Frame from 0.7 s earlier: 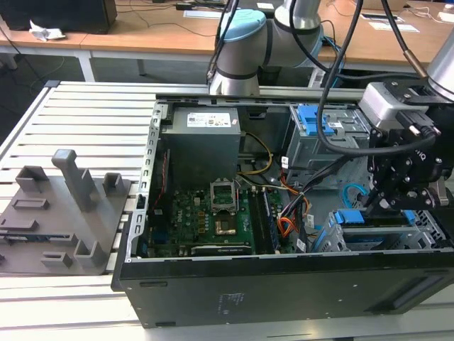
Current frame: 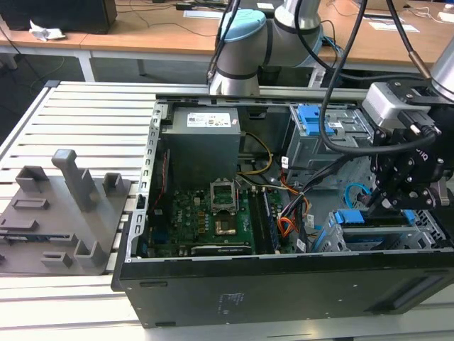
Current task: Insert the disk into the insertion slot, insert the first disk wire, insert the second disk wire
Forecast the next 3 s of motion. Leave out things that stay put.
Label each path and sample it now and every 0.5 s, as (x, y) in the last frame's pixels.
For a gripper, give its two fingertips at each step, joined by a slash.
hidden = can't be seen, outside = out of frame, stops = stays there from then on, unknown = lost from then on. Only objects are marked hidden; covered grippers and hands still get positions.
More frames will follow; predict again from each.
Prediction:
gripper: (373, 204)/(375, 208) (374, 205)/(376, 209) (373, 207)/(375, 211) (371, 205)/(376, 213) (380, 193)/(385, 202) (384, 195)/(384, 195) (380, 195)/(380, 195)

